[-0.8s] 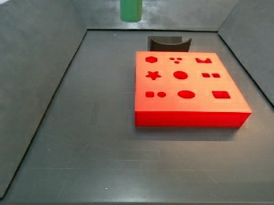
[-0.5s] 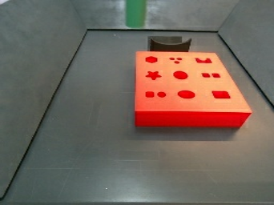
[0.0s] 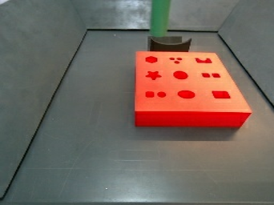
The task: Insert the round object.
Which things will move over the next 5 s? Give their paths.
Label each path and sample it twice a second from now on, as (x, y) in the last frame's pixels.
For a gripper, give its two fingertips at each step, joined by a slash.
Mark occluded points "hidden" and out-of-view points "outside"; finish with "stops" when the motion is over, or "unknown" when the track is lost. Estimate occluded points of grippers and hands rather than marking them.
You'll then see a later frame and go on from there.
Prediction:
green cylinder: (161, 8) (176, 16) (189, 33) (187, 50) (189, 54) (190, 48) (188, 48) (184, 51) (183, 53) (184, 54) (184, 61)
gripper: outside (188, 5)/(168, 7) (198, 26)/(180, 29) (200, 46)/(182, 49) (198, 48)/(180, 49) (200, 42)/(182, 41) (198, 44)/(180, 43) (193, 45)/(176, 45) (193, 48)/(176, 48) (193, 49)/(176, 49) (193, 56)/(176, 55)

